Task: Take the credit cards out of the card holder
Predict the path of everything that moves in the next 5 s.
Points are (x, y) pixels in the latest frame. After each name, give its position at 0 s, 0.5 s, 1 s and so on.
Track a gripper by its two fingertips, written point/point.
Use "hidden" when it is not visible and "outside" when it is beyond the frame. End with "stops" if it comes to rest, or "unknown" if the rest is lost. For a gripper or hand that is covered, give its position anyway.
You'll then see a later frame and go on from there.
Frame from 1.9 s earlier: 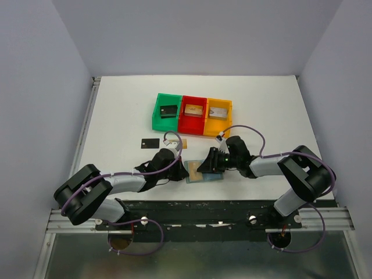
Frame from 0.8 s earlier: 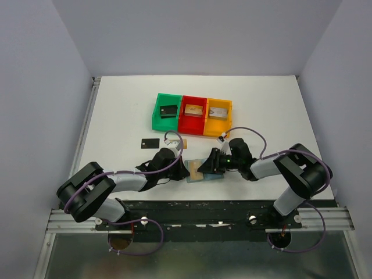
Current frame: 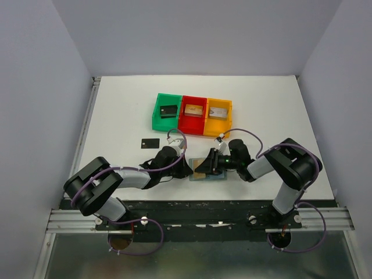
gold credit card: (199, 169) (201, 170) (203, 169) (206, 168) (208, 167) (214, 165) (220, 158) (212, 165) (210, 179) stops
robot's left gripper: (193, 172)/(193, 172) (194, 171)/(194, 171) (194, 171)/(194, 171) (194, 171)/(194, 171) (194, 171)/(194, 171) (193, 172)/(193, 172) (195, 173)/(195, 174) (185, 150)/(197, 158) (192, 163)/(197, 175) (198, 173)/(198, 181) (199, 179)/(199, 179)
robot's right gripper: (195, 171)/(198, 172) (198, 173)/(200, 174) (200, 173)/(202, 174) (202, 171)/(205, 172) (205, 170)/(207, 171) (212, 169)/(212, 169) (221, 164)/(221, 164) (215, 170)/(215, 170) (213, 183)/(213, 183) stops

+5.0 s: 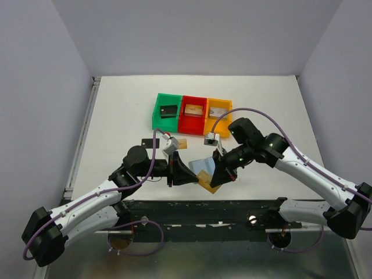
gold credit card: (208, 181) (189, 156) (174, 156) (178, 156) stops
robot's left gripper: (199, 179)/(199, 179) (182, 159)/(182, 159) (171, 156)/(171, 156) (174, 156)/(174, 156) (175, 157)/(175, 157) (173, 154)/(173, 154) (171, 156)/(174, 154) (165, 157)/(171, 154) (166, 155)/(180, 152) (168, 164)/(184, 162) (177, 166)/(190, 167)
robot's right gripper: (211, 186)/(211, 186) (217, 165)/(221, 161) (219, 165)/(226, 161) (218, 166)/(225, 163) (219, 168)/(225, 164) (219, 168)/(225, 165) (219, 169)/(225, 165) (219, 169)/(226, 165) (223, 165)/(236, 163) (226, 165)/(235, 164) (230, 164)/(230, 164)

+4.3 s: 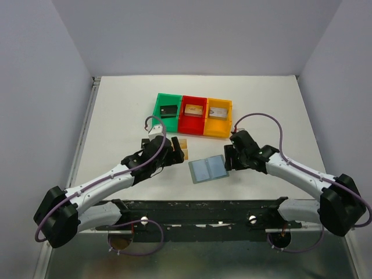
robot's left gripper: (166, 157)/(183, 154) (173, 165)/(187, 165) (185, 167)/(197, 169) (192, 169)/(203, 171) (194, 171)/(205, 173) (196, 171)/(207, 174) (202, 173)/(212, 176) (207, 171)/(217, 174) (208, 171)/(217, 175) (208, 171)/(217, 175) (195, 171)/(206, 175)
robot's right gripper: (226, 166)/(238, 165) (228, 164)/(234, 164) (231, 168)/(231, 168) (232, 170)/(232, 170) (232, 170)/(232, 170) (231, 171)/(231, 171) (231, 171)/(231, 171) (231, 171)/(231, 171) (231, 171)/(231, 171) (231, 171)/(231, 171) (232, 172)/(237, 172)

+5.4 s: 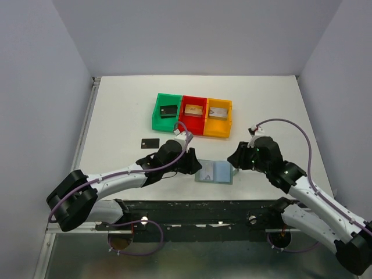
robot's left gripper: (196, 164)/(201, 166) (203, 168)/(203, 168) (201, 172)/(201, 172) stops
robot's right gripper: (228, 159)/(234, 158) (211, 172)/(215, 172) (208, 175)/(212, 176) (209, 172)/(213, 173) (207, 171)/(211, 172) (207, 173)/(211, 174) (207, 174)/(212, 175) (207, 174)/(212, 176) (206, 174)/(211, 176) (205, 173)/(209, 175) (202, 173)/(205, 175)

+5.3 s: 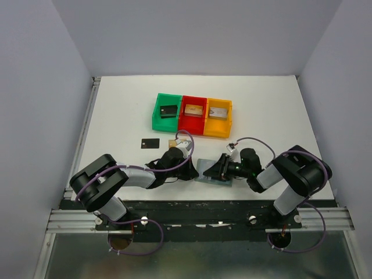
silver credit card: (206, 171) (208, 171) (209, 171) (211, 171) (212, 171) (213, 171) (216, 171) (217, 170) (224, 171) (223, 166) (223, 162)
robot's left gripper: (199, 174)/(199, 174) (199, 174)/(199, 174) (200, 174)/(200, 174) (200, 174)/(200, 174) (200, 174)/(200, 174) (199, 174)/(199, 174) (199, 174)/(199, 174) (199, 174)/(199, 174) (199, 174)/(199, 174) (207, 180)/(207, 180) (188, 154)/(201, 160)
robot's right gripper: (203, 173)/(205, 175) (206, 174)/(208, 176) (208, 174)/(210, 175) (211, 175)/(212, 176) (212, 175)/(214, 176) (214, 175)/(214, 175) (215, 174)/(215, 174) (216, 174)/(216, 174) (223, 174)/(223, 174) (231, 168)/(231, 168) (222, 172)/(222, 172)

